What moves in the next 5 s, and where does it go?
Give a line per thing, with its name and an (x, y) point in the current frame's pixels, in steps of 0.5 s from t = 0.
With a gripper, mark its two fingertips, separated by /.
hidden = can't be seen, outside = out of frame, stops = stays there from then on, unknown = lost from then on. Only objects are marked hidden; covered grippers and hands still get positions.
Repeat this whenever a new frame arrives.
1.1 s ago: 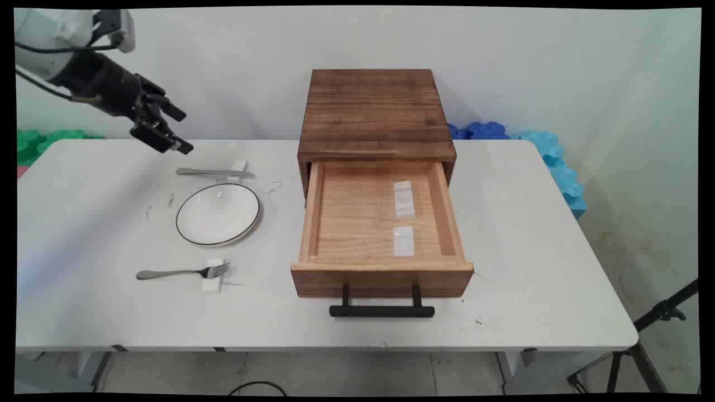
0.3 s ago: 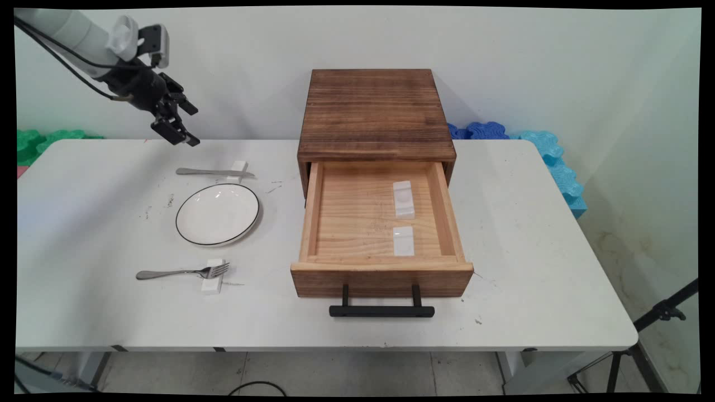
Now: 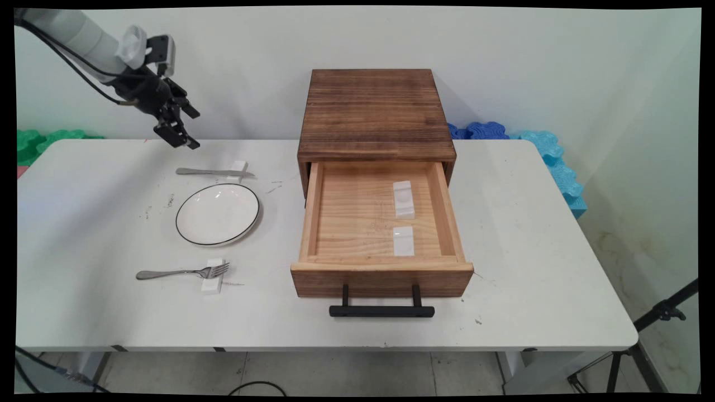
silver table knife: (216, 173) (216, 173) (216, 173) (216, 172) (217, 170) (219, 169) (216, 167) (211, 157) (206, 145) (216, 137) (237, 133)
black robot gripper: (197, 146)/(198, 115) (200, 159)/(205, 130) (204, 170)/(212, 141) (210, 172)/(218, 152) (217, 173)/(223, 162) (221, 173)/(225, 167) (218, 170)/(222, 165) (213, 160)/(218, 154) (210, 147)/(214, 142) (219, 142)/(224, 135) (239, 138)/(245, 131)

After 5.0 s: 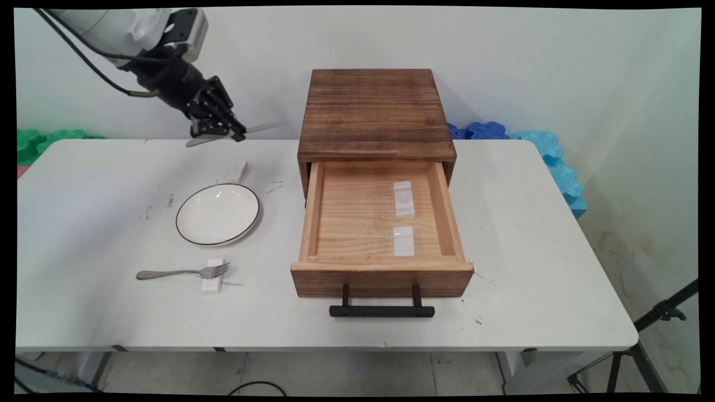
silver table knife: (237, 133) (266, 134) (305, 138) (339, 143) (360, 152) (372, 162) (379, 171) (382, 177) (385, 184) (388, 191) (390, 195)
black robot gripper: (239, 138)/(245, 131) (268, 141)/(274, 132) (307, 144)/(311, 135) (340, 150)/(345, 141) (361, 159)/(365, 151) (373, 168)/(377, 161) (379, 176)/(384, 170) (382, 183)/(387, 176) (386, 190)/(390, 183) (390, 195)/(393, 188) (391, 199)/(395, 193)

